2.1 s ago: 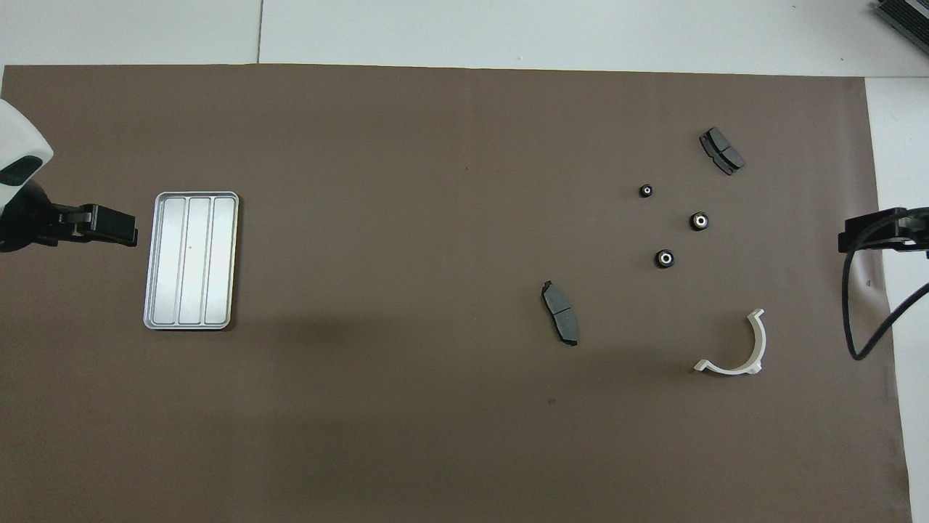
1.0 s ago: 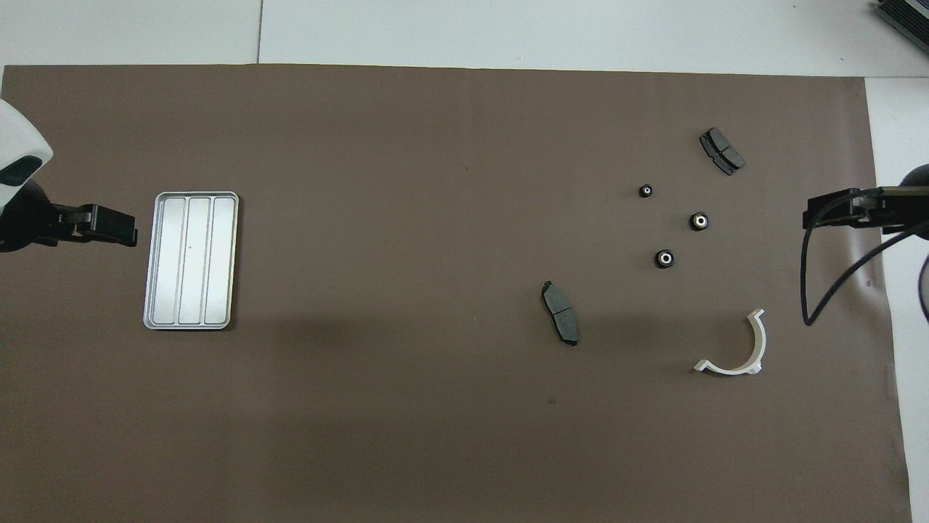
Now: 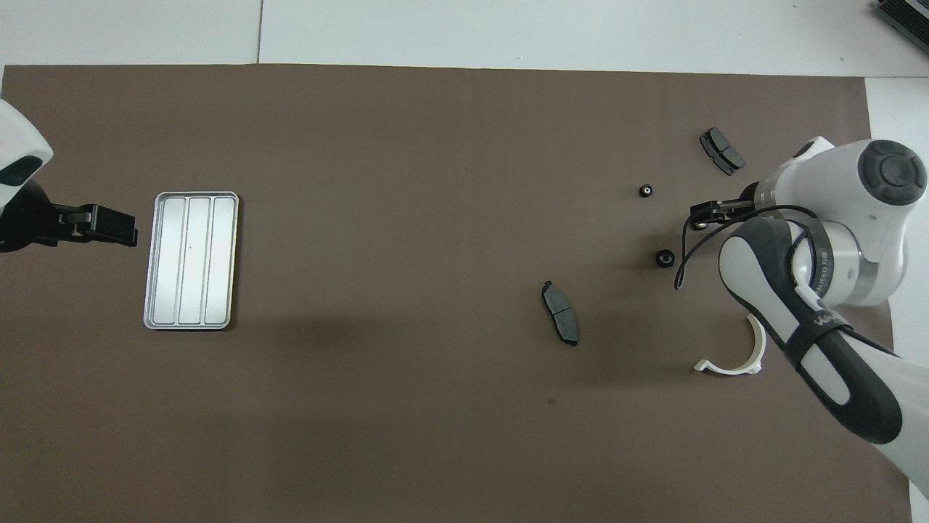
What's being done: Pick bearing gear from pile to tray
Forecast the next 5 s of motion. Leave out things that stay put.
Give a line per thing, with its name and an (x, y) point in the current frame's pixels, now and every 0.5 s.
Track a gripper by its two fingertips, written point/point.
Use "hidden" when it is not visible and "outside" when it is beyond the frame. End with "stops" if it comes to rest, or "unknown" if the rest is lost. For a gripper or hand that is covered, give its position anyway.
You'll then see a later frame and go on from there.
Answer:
robot's right gripper: (750, 214)/(698, 216) (736, 215)/(687, 217) (711, 217)/(678, 219) (714, 217)/(682, 220) (715, 217)/(682, 221) (709, 218)/(689, 220) (714, 216)/(695, 218) (663, 195)/(642, 195) (526, 220)/(506, 216) (446, 260)/(428, 255) (445, 262)/(420, 256)

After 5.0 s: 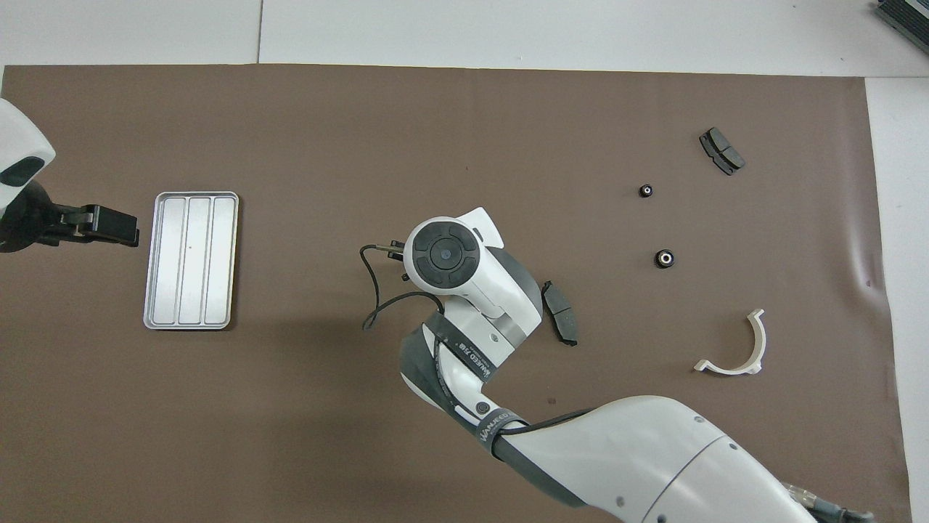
robot's left gripper: (126, 235)/(49, 235) (124, 225)/(47, 225) (211, 223)/(140, 233) (341, 226)/(278, 237) (421, 225)/(364, 232) (448, 225)/(396, 235) (454, 243)/(403, 251) (456, 253)/(406, 259) (455, 259)/(414, 263) (450, 262)/(416, 264) (447, 262)/(418, 264)
robot's right gripper: (446, 263)/(420, 256) (505, 239)/(454, 225) (648, 213)/(590, 215) (687, 231)/(639, 247) (691, 252)/(646, 270) (683, 257)/(650, 270) (675, 260)/(655, 268) (672, 260)/(657, 266) (687, 246)/(669, 250) (663, 238)/(644, 240) (626, 241)/(607, 240)

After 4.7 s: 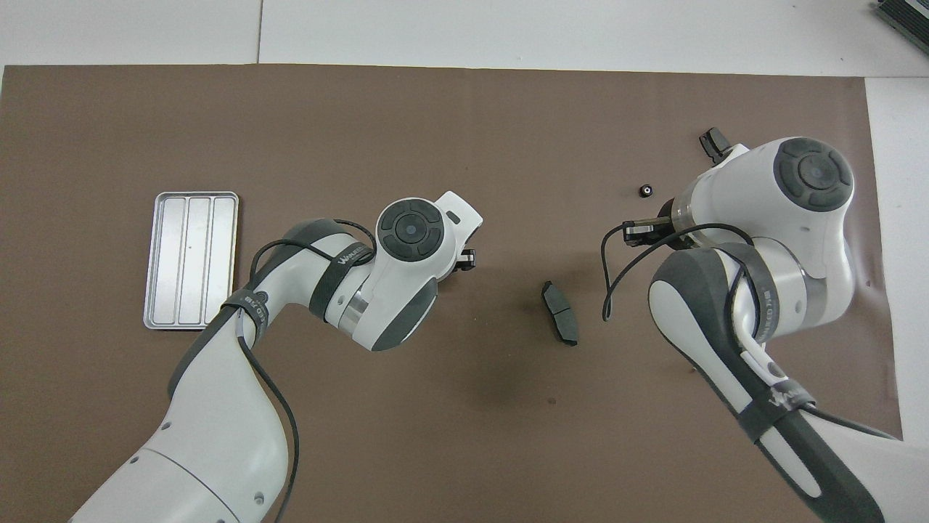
robot's left gripper: (450, 262)/(416, 264) (446, 262)/(419, 263) (445, 259)/(421, 260) (442, 258)/(423, 260) (438, 256)/(420, 258) (347, 208)/(326, 211) (224, 216)/(203, 215) (185, 234)/(165, 234) (196, 239)/(177, 239) (209, 237)/(176, 239) (266, 217)/(222, 222)
robot's right gripper: (654, 238)/(635, 239) (616, 243)/(597, 242) (607, 244)/(588, 242) (604, 245)/(585, 243) (598, 245)/(578, 243) (542, 253)/(524, 249) (460, 278)/(443, 273) (456, 292)/(420, 281) (572, 232)/(519, 220) (677, 196)/(624, 199) (667, 175)/(618, 183)

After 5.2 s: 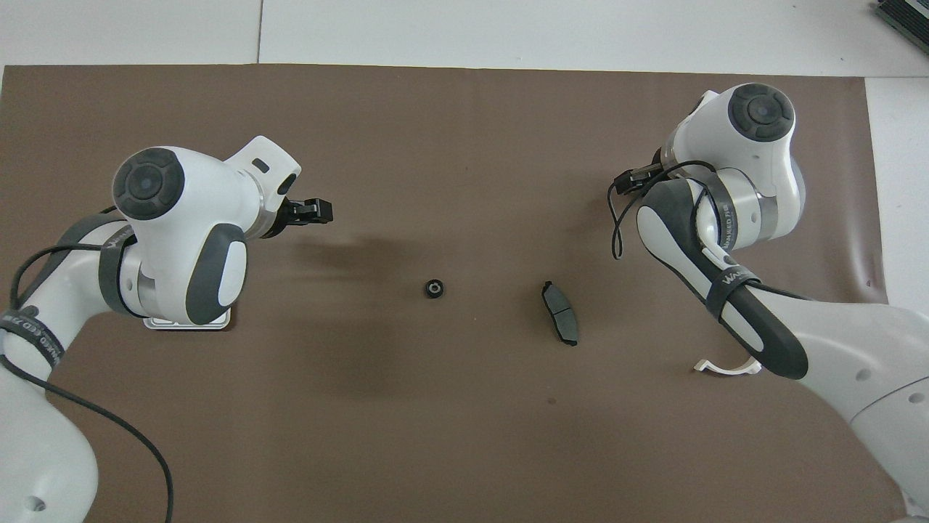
robot's left gripper: (318, 212)/(273, 217) (410, 242)/(359, 239) (438, 260)/(391, 254) (449, 276)/(408, 269) (452, 281)/(413, 274) (449, 288)/(413, 279) (449, 291)/(420, 284) (442, 288)/(424, 284) (442, 289)/(424, 284) (406, 253)/(386, 250) (276, 228)/(256, 226)
robot's right gripper: (673, 175)/(627, 186) (660, 190)/(638, 195) (656, 192)/(640, 196) (655, 191)/(644, 194) (672, 188)/(660, 191) (666, 191)/(653, 192) (665, 191)/(652, 192) (659, 192)/(646, 193) (595, 208)/(581, 208) (571, 219)/(558, 218) (491, 238)/(478, 236)

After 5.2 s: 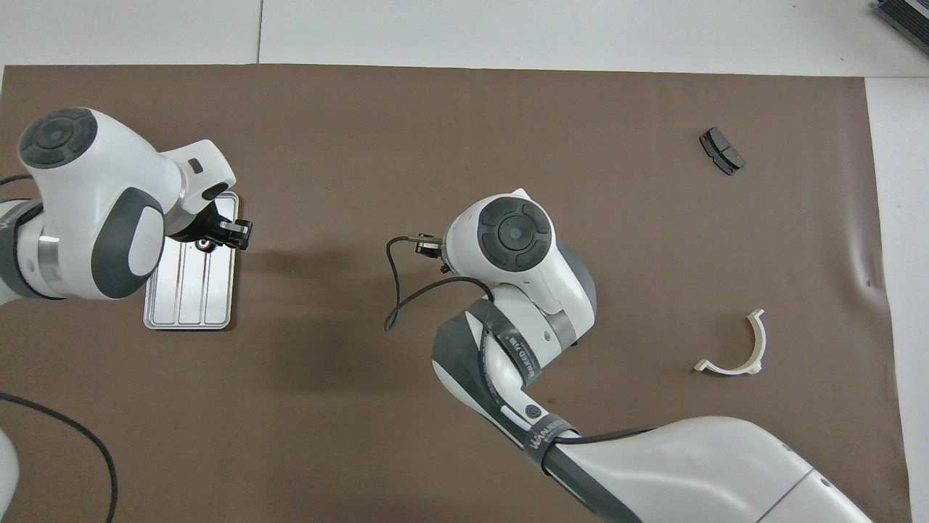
robot's left gripper: (236, 240)/(216, 237) (168, 274)/(150, 268) (177, 283)/(157, 277) (208, 273)/(158, 262) (326, 251)/(272, 249) (415, 244)/(365, 245) (446, 245)/(399, 244) (450, 263)/(408, 260) (453, 274)/(417, 272) (446, 272)/(423, 272) (441, 272)/(428, 272)
robot's right gripper: (457, 256)/(444, 254) (437, 275)/(423, 272) (471, 260)/(422, 249) (605, 192)/(551, 177) (703, 172)/(642, 158) (825, 189)/(752, 177) outside/(861, 215) outside/(850, 234) (916, 244)/(834, 236) stops

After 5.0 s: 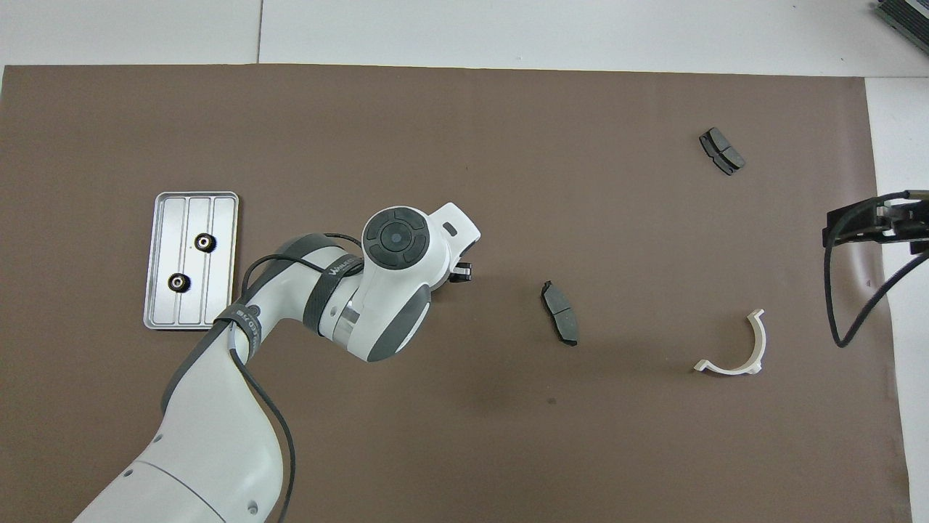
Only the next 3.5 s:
robot's left gripper: (441, 272)/(428, 272) (423, 259)/(410, 259) (308, 224)/(294, 224) (219, 256)/(207, 253) (208, 273)/(193, 268) (214, 275)/(169, 260) (153, 257)/(89, 245) (82, 263)/(4, 258)

